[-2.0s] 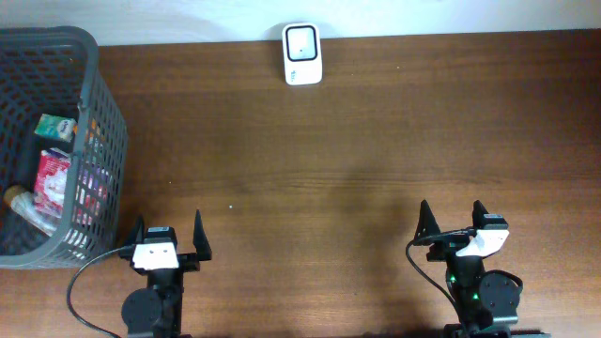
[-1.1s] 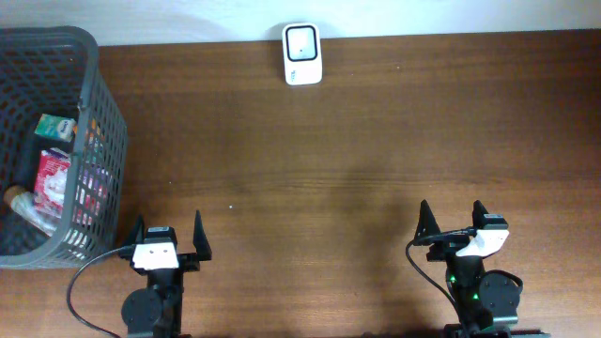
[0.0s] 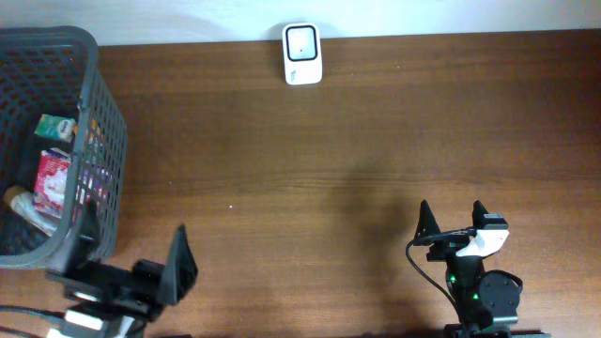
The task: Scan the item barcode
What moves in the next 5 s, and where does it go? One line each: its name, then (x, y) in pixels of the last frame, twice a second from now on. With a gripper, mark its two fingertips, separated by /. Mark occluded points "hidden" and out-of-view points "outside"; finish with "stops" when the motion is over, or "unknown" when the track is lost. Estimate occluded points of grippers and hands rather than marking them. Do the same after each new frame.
red and purple packet: (70, 185) (70, 185) (70, 185) (70, 185) (70, 185) (68, 187) hidden (319, 139) (329, 141) (343, 143) (343, 143)
robot's left gripper: (86, 194)/(171, 215) (36, 73)/(118, 64) outside (15, 150)/(51, 126) (54, 187)/(84, 167) (52, 165)/(52, 165) outside (264, 72)/(264, 72) (324, 132)/(351, 137) (242, 58)/(294, 57) outside

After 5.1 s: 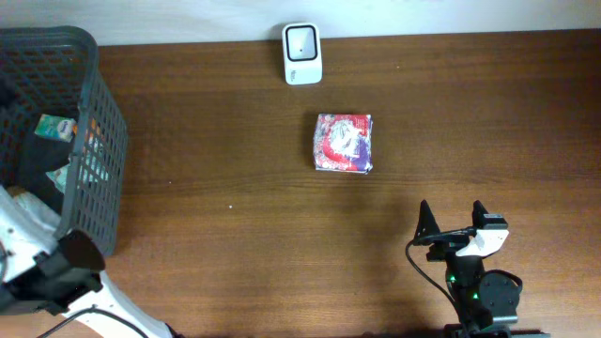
red and purple packet: (343, 143) (343, 143) (343, 143) (343, 143) (343, 143) (343, 143) (364, 149) (369, 150) stops
white tube with gold cap: (45, 219) (45, 219) (50, 215) (121, 196) (208, 173) (295, 150) (313, 149) (314, 154) (315, 155) (328, 151) (332, 150)
robot's left gripper: outside/(5, 108) (23, 238)/(59, 202) (63, 235)/(64, 234) (33, 103)/(34, 102) (231, 79)/(233, 79) (304, 146)/(306, 146) (319, 159)/(321, 159) (309, 166)/(330, 168) (311, 144)/(315, 144) (322, 163)/(324, 163) (279, 102)/(305, 101)

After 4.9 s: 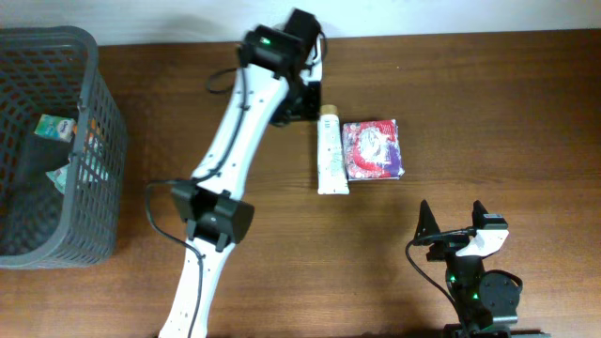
teal soft pouch: (77, 174) hidden (77, 174) (77, 174) (68, 172) hidden (13, 88) (137, 105) (292, 127) (293, 158) (290, 160)
robot's left gripper: (292, 120)/(315, 119) (123, 52)/(185, 41) outside/(28, 123) (65, 187)/(87, 150) (67, 219)/(85, 191) (50, 210)/(58, 201) (16, 133)/(16, 132) (217, 77)/(217, 77) (289, 147)/(290, 147) (275, 165)/(300, 165) (267, 166)/(293, 162)

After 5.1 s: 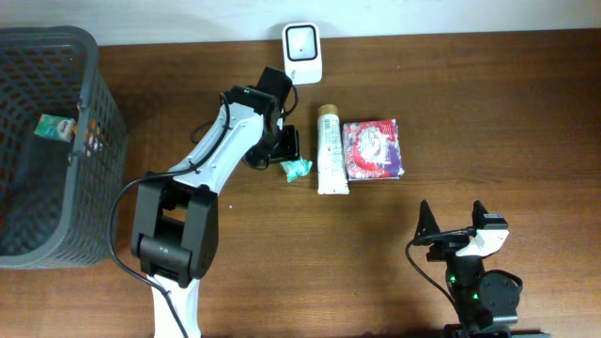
orange tissue pack: (89, 136) (89, 136) (89, 136) (89, 136) (89, 136) (89, 136) (89, 136) (88, 140) hidden (58, 111) hidden
robot's left gripper: (267, 163)/(294, 159) (265, 168)/(293, 160) (277, 155)/(298, 155) (278, 119)/(306, 125) (79, 37)/(131, 22) outside/(29, 99) (64, 139)/(88, 116) (75, 151)/(99, 132) (92, 154)/(96, 151) (56, 122)/(61, 119) outside

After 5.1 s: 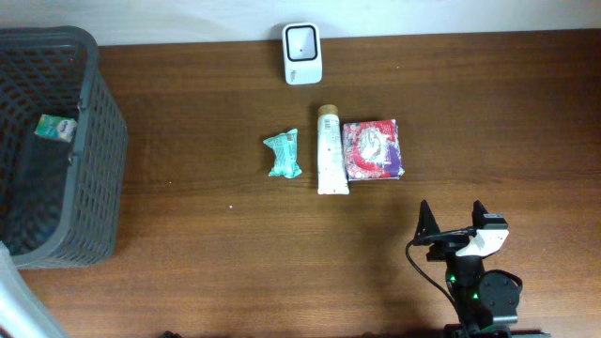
orange tissue pack: hidden (41, 101) (74, 107) (118, 112) (197, 118) (236, 133) (241, 151) (253, 166) stops
robot's left gripper: outside (53, 117)/(58, 115) (82, 124)/(87, 124) (125, 125)/(130, 125) (201, 129)/(206, 128) (230, 139)/(235, 138) (237, 157)/(242, 155) (229, 161)/(264, 153) (197, 120)/(240, 109) (183, 127)/(230, 116) (81, 66)/(138, 38)

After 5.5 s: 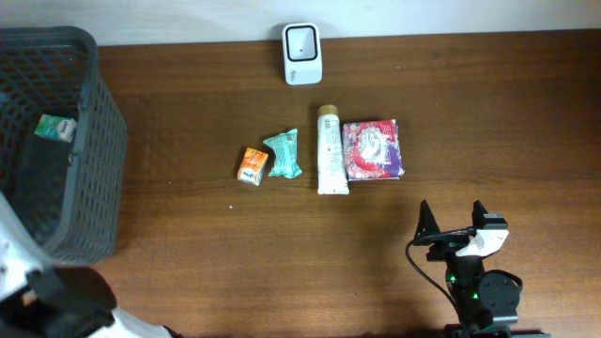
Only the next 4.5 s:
green tissue pack: (55, 128) (55, 128) (55, 128) (54, 126) (52, 125) (52, 125) (52, 128) (45, 128) (57, 93) (93, 45)
robot's left gripper: outside outside/(28, 114) (39, 149)/(67, 122) (59, 142)/(69, 133) (29, 126)/(45, 112) (39, 135)/(60, 116) (46, 142)/(64, 125) (57, 144)/(57, 144) outside (189, 92)/(189, 92)

